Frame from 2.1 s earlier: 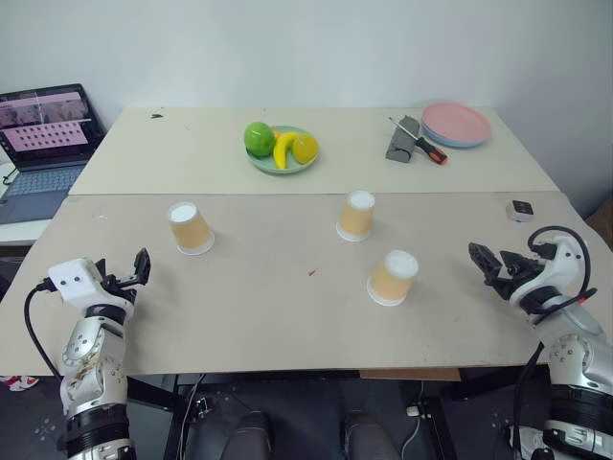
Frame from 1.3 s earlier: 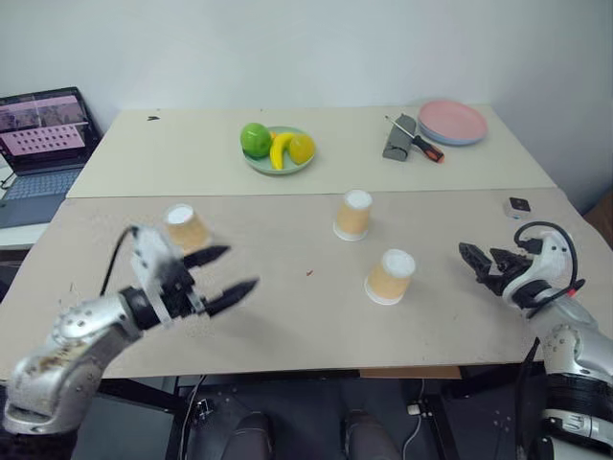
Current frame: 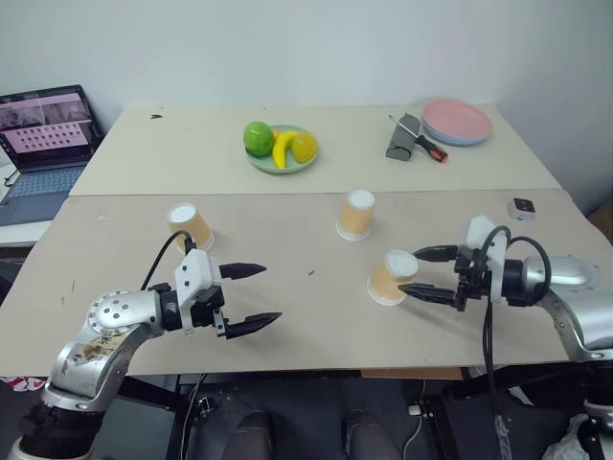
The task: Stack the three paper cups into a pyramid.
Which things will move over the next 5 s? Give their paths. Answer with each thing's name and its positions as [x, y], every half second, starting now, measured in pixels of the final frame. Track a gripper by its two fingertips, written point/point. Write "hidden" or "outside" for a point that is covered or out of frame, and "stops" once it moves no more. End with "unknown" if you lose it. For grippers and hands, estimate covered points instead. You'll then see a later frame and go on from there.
brown paper cup: [393, 278] [393, 278] [359, 270] [317, 260] [284, 262] stops
brown paper cup: [355, 216] [355, 216] hidden hidden [355, 216] [355, 216] hidden hidden [348, 214] [346, 214] [338, 214]
left gripper: [267, 268]/[283, 313] [266, 266]/[283, 311] [265, 266]/[281, 311] [263, 266]/[279, 310] [257, 266]/[275, 309] [238, 268]/[259, 311] [230, 266]/[252, 309] [232, 264]/[254, 307] [234, 261]/[256, 304] [235, 257]/[258, 299] [234, 258]/[258, 299]
right gripper: [397, 287]/[412, 254] [385, 279]/[399, 247] [352, 274]/[366, 240] [312, 265]/[322, 229] [278, 268]/[284, 232] [275, 273]/[279, 235] [280, 261]/[282, 224] [326, 229]/[343, 206] [367, 204]/[398, 195] [355, 207]/[385, 199] [337, 209]/[367, 199]

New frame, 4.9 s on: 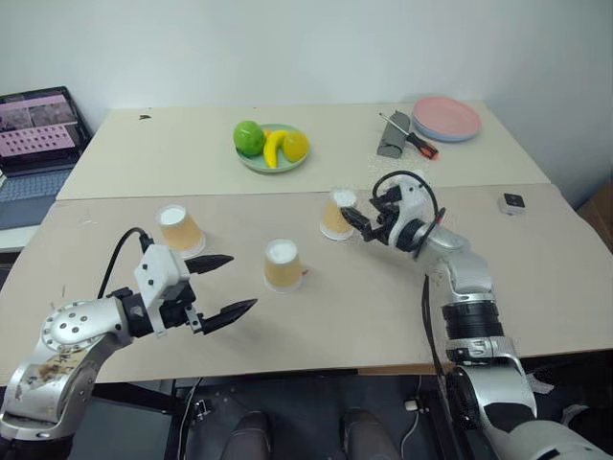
brown paper cup: [338, 215] [337, 214] [331, 213] [329, 213] [331, 240] [330, 262] [328, 262] [328, 265] [328, 265] [329, 265] [335, 265]
brown paper cup: [181, 231] [181, 231] [181, 231] [181, 231] [181, 231] [181, 231] [187, 229] [187, 229] [187, 229] [189, 228] [196, 226]
left gripper: [235, 258]/[258, 299] [234, 257]/[258, 298] [230, 255]/[255, 295] [229, 256]/[254, 296] [232, 252]/[256, 293] [234, 249]/[258, 290] [226, 250]/[251, 291] [226, 250]/[251, 291] [225, 246]/[252, 287] [199, 237]/[235, 267] [138, 243]/[191, 247]
right gripper: [340, 209]/[370, 199] [326, 208]/[354, 196] [313, 198]/[341, 188] [317, 196]/[339, 187] [321, 230]/[332, 209] [322, 255]/[326, 227] [319, 255]/[323, 230] [319, 260]/[324, 236] [322, 244]/[327, 210] [335, 221]/[349, 184] [376, 255]/[393, 221]

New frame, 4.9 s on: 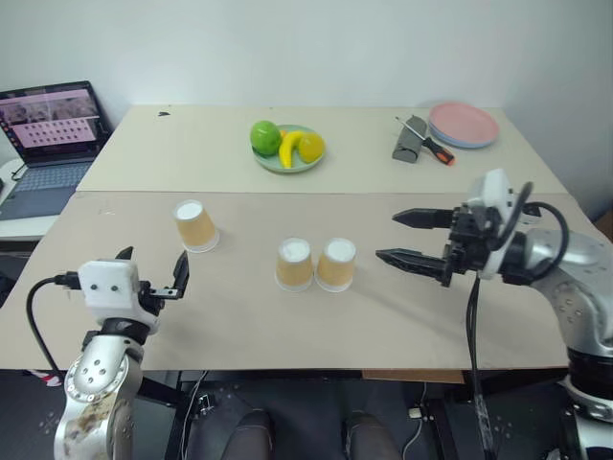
brown paper cup: [196, 226] [196, 226] [196, 226] [197, 226] [198, 226] [200, 226] [210, 217] [252, 168] [288, 184] [316, 211] [323, 220]
left gripper: [131, 246]/[186, 250] [167, 229]/[210, 236] [172, 209]/[213, 218] [177, 196]/[215, 205] [178, 199]/[215, 207] [181, 201]/[216, 208] [192, 190]/[221, 196] [237, 131]/[263, 145] [291, 145]/[305, 166] [331, 177]/[336, 201] [340, 188]/[342, 213]
right gripper: [374, 252]/[392, 218] [381, 269]/[396, 234] [383, 266]/[400, 231] [384, 262]/[402, 229] [385, 259]/[403, 226] [385, 256]/[403, 222] [384, 254]/[403, 222] [381, 250]/[402, 218] [379, 257]/[404, 227] [386, 259]/[415, 230] [386, 259]/[415, 230]

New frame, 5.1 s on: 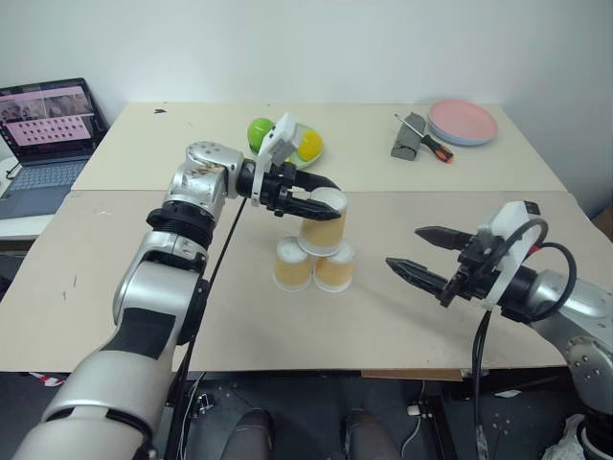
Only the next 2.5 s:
brown paper cup: [323, 221] [323, 223] [321, 226] [319, 233] [316, 234] [326, 233]
left gripper: [340, 189]/[342, 215] [341, 190]/[342, 216] [340, 192]/[340, 220] [338, 195]/[337, 230] [288, 41]/[307, 64] [99, 208]/[138, 201]
right gripper: [386, 259]/[415, 230] [386, 260]/[414, 230] [384, 259]/[413, 230] [384, 257]/[413, 228] [385, 259]/[413, 231] [449, 219]/[478, 212]

